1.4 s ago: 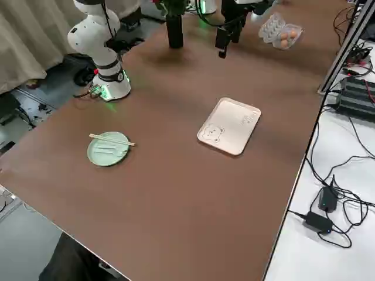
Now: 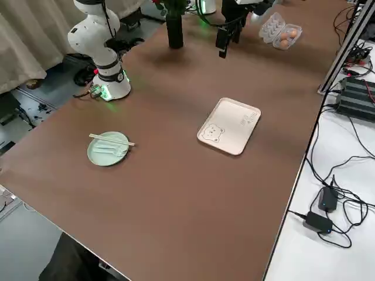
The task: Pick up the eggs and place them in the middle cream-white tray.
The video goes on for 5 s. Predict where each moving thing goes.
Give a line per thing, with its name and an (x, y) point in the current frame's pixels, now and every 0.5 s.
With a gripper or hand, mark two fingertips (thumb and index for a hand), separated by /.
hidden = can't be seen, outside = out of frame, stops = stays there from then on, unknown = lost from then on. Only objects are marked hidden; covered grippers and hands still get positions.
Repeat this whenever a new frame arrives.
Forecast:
brown egg: (285, 43) (285, 43) (285, 43) (285, 43) (285, 43) (286, 40) (287, 36) (269, 46) (252, 63) (247, 68) (246, 71)
right gripper: outside outside outside (285, 43)/(288, 36) (284, 46)/(287, 39) (285, 43)/(287, 36) (286, 39)/(289, 33) (268, 49)/(270, 42) (251, 67)/(253, 60) (254, 60)/(257, 52) (263, 47)/(266, 39)

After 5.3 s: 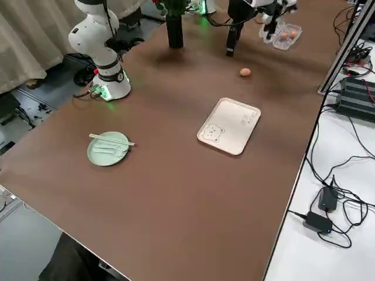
brown egg: (246, 72) (246, 72) (246, 72) (246, 72) (246, 72) (246, 72) (246, 72) (246, 73) (244, 74) (243, 82) (241, 97)
brown egg: (284, 36) (284, 36) (284, 36) (284, 36) (284, 36) (285, 34) (288, 28) (291, 22) (291, 21) hidden hidden
left gripper: (230, 56)/(235, 43) (238, 60)/(243, 49) (246, 65)/(250, 54) (250, 70)/(254, 60) (248, 75)/(251, 65) (246, 79)/(249, 69) (245, 78)/(248, 69) (244, 78)/(247, 70) (242, 80)/(246, 72) (242, 89)/(245, 80) (240, 105)/(243, 95)
right gripper: (268, 39)/(271, 30) (276, 33)/(281, 30) (284, 28)/(290, 29) (287, 26)/(294, 31) (283, 30)/(290, 35) (281, 32)/(287, 38) (284, 26)/(290, 32) (288, 20)/(293, 26) (288, 19)/(293, 25) outside outside
human hand: outside outside outside (93, 273)/(83, 260) (99, 274)/(92, 262) (104, 275)/(100, 263) outside outside outside outside outside

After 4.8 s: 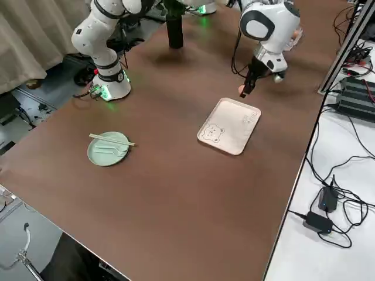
brown egg: (243, 90) (237, 109) (231, 128) (228, 137) (226, 138) (226, 138) (226, 136) stops
left gripper: (242, 97)/(246, 88) (236, 116)/(239, 107) (230, 135)/(233, 126) (227, 144)/(230, 134) (226, 147)/(229, 136) (230, 141)/(233, 128) (236, 132)/(239, 119) (245, 113)/(247, 100) (256, 88)/(257, 76) (261, 74)/(262, 64) (260, 78)/(261, 68)
right gripper: outside outside (250, 70)/(255, 77) (254, 62)/(261, 69) (263, 49)/(270, 54) (274, 37)/(280, 42) (286, 24)/(291, 30) (291, 21)/(296, 28) (292, 25)/(296, 31) (292, 28)/(296, 34) (291, 29)/(295, 35)

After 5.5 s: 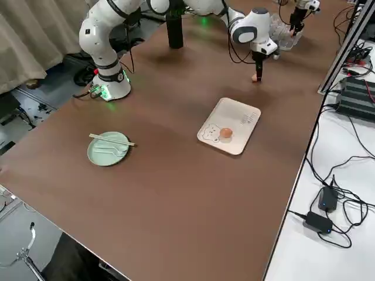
brown egg: (257, 77) (257, 77) (257, 77) (255, 78) (252, 81) (248, 86) (242, 101) (236, 116) (234, 122) stops
brown egg: (294, 33) (295, 28) (297, 22) (297, 19) (295, 21) (294, 22) hidden hidden hidden hidden hidden
left gripper: (259, 81)/(260, 71) (259, 81)/(259, 72) (258, 81)/(259, 73) (256, 82)/(258, 75) (253, 85)/(255, 77) (249, 90)/(251, 83) (243, 106)/(245, 97) (237, 121)/(239, 112) (236, 127)/(237, 119) stops
right gripper: (291, 30)/(295, 36) (293, 25)/(296, 31) (294, 19)/(298, 25) (294, 16)/(298, 23) (292, 18)/(297, 24) (288, 22)/(293, 28) (274, 37)/(280, 43) (261, 52)/(266, 57) (254, 62)/(260, 68) (256, 60)/(262, 66) (262, 44)/(270, 50)

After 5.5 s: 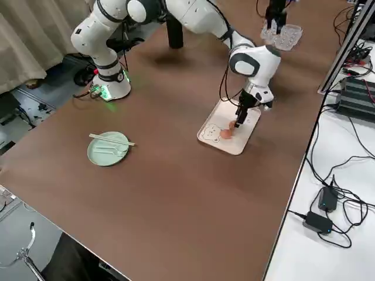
left gripper: (236, 127)/(238, 114) (243, 91)/(246, 78) (251, 71)/(259, 62) (252, 69)/(261, 62) (250, 72)/(260, 65) (249, 73)/(260, 67) (250, 74)/(260, 68) (251, 76)/(260, 69) stops

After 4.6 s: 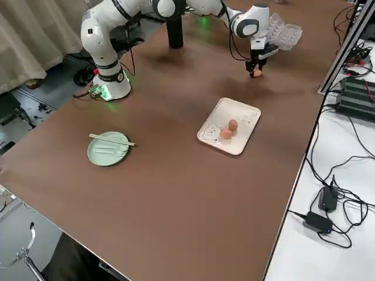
brown egg: (257, 73) (257, 73) (256, 74) (252, 78) (247, 82) (244, 93) (240, 103) (239, 108) stops
left gripper: (252, 77)/(260, 70) (252, 77)/(260, 70) (252, 77)/(259, 71) (247, 81)/(255, 75) (243, 85)/(251, 78) (240, 96)/(247, 89) (237, 107)/(243, 100) (236, 113)/(241, 105) (236, 115)/(241, 106) (237, 117)/(240, 107) (237, 107)/(241, 98)

